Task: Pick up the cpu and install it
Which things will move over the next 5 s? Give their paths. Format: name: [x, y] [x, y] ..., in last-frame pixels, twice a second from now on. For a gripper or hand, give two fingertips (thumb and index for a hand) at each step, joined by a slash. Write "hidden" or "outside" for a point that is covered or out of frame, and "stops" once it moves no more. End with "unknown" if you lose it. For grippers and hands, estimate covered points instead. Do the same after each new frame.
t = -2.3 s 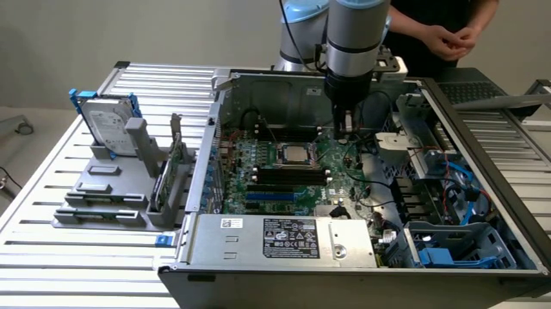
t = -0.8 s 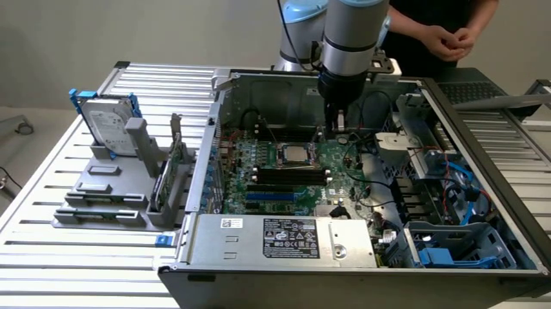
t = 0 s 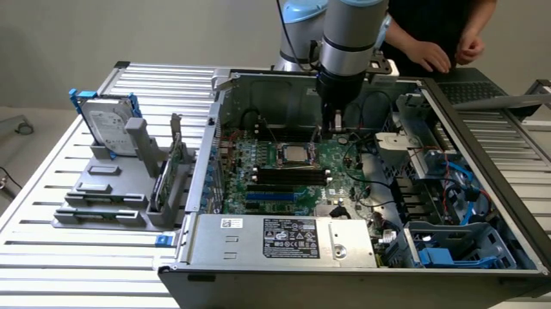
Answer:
metal CPU socket load plate: [315, 145] [314, 145] [313, 144] [309, 147] [302, 150] [297, 154] stops
hand on the left: [446, 55]/[449, 68] [445, 57]/[449, 71] [444, 59]/[448, 74] [443, 59]/[448, 74] [443, 59]/[448, 74] [443, 59]/[448, 74] [443, 59]/[448, 75] [447, 57]/[451, 70] [452, 54]/[454, 64] [458, 46]/[455, 55] [459, 46]/[455, 55]
gripper: [326, 138]/[326, 137] [325, 138]/[325, 137] [323, 138]/[323, 138] [322, 138]/[322, 138] [320, 139]/[320, 139] [318, 139]/[318, 139] [315, 139]/[315, 139] [310, 139]/[310, 139] [308, 139]/[308, 139] [305, 140]/[305, 140] [300, 139]/[300, 139]

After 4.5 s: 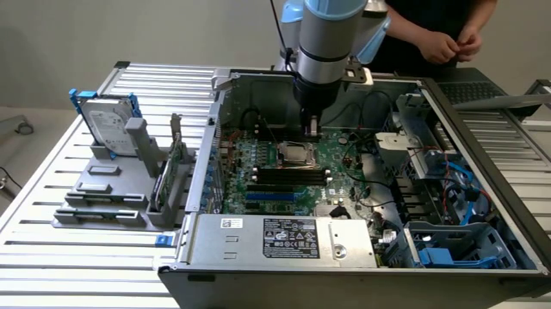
gripper: [305, 140]/[305, 140] [300, 139]/[300, 139] [293, 139]/[293, 139] [286, 139]/[286, 138] [282, 139]/[282, 139] [281, 141]/[281, 141] [280, 144]/[280, 144] [279, 145]/[279, 145] stops

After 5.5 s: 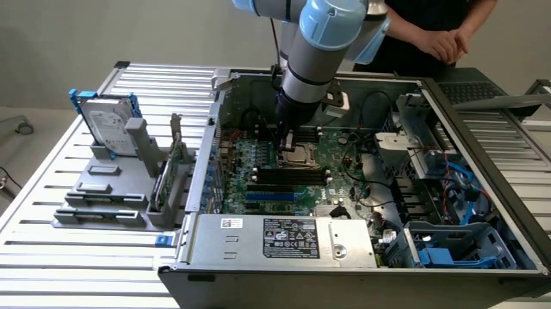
hand on the left: [456, 38]/[459, 54] [457, 37]/[460, 53] [457, 37]/[461, 52] [457, 37]/[461, 52] [457, 37]/[461, 52] [457, 37]/[461, 52] [457, 37]/[461, 52] [453, 41]/[454, 55] [450, 46]/[449, 58] [447, 50]/[447, 63] [444, 55]/[445, 69]

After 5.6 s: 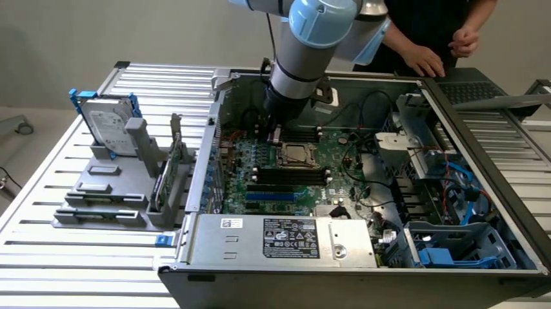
gripper: [267, 142]/[267, 141] [263, 138]/[263, 138] [259, 135]/[259, 135] [256, 134]/[256, 134] [255, 134]/[255, 133] [255, 133]/[255, 133] [256, 133]/[256, 132] stops

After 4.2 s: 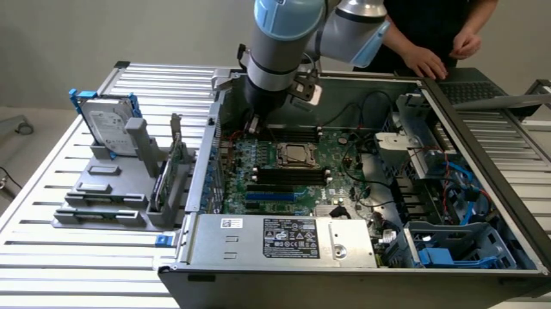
gripper: [256, 131]/[257, 131] [257, 129]/[257, 129] [258, 128]/[258, 128] [258, 127]/[258, 127] [257, 125]/[257, 125] [257, 125]/[257, 125] [259, 125]/[259, 124] [260, 125]/[260, 124] [262, 124]/[262, 124] stops

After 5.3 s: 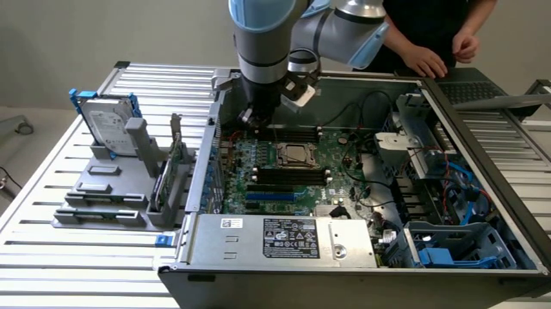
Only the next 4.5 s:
thin metal socket lever: [275, 129] [276, 129] [278, 129] [283, 130] [287, 131] stops
gripper: [266, 123]/[266, 123] [269, 123]/[269, 123] [271, 123]/[271, 123] [273, 124]/[273, 123] [275, 125]/[275, 125] [276, 127]/[276, 127] [277, 130]/[277, 130] [278, 133]/[278, 132] stops

